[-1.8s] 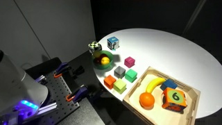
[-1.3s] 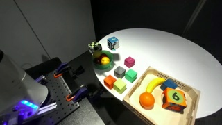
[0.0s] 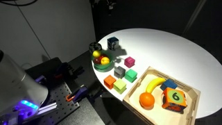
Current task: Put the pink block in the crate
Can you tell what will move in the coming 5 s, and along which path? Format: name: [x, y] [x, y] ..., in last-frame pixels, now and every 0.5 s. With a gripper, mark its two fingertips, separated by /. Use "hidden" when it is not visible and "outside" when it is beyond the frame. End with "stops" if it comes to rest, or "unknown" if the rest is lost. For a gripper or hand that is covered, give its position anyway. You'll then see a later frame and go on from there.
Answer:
gripper: [109, 15]/[97, 14] [118, 20]/[106, 18] [128, 24]/[116, 21] [135, 30]/[124, 26] [138, 37]/[127, 33] [138, 37]/[127, 33] [138, 41]/[127, 36] [138, 49]/[127, 44] [137, 55]/[127, 50] [136, 58]/[127, 52] [137, 60]/[128, 54]

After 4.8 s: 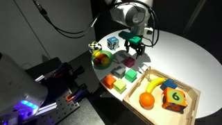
pink block: [129, 62] [129, 62] [129, 62] [130, 61] [133, 59] [136, 56] [143, 58] [151, 62] [152, 67] [152, 70] [152, 72]
gripper: [137, 59]/[128, 53] [136, 62]/[127, 56] [134, 64]/[126, 59] [133, 64]/[128, 61] [135, 60]/[130, 57] [139, 59]/[134, 55] [146, 62]/[141, 57] [154, 66]/[149, 61] [156, 71]/[151, 65] [156, 75]/[148, 66] [156, 72]/[147, 62]

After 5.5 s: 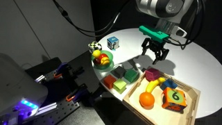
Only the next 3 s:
gripper: [153, 64]/[143, 56] [146, 60]/[135, 53] [132, 56]/[121, 50] [120, 52]/[110, 46] [114, 49]/[104, 44] [107, 43]/[99, 37] [106, 38]/[99, 32]

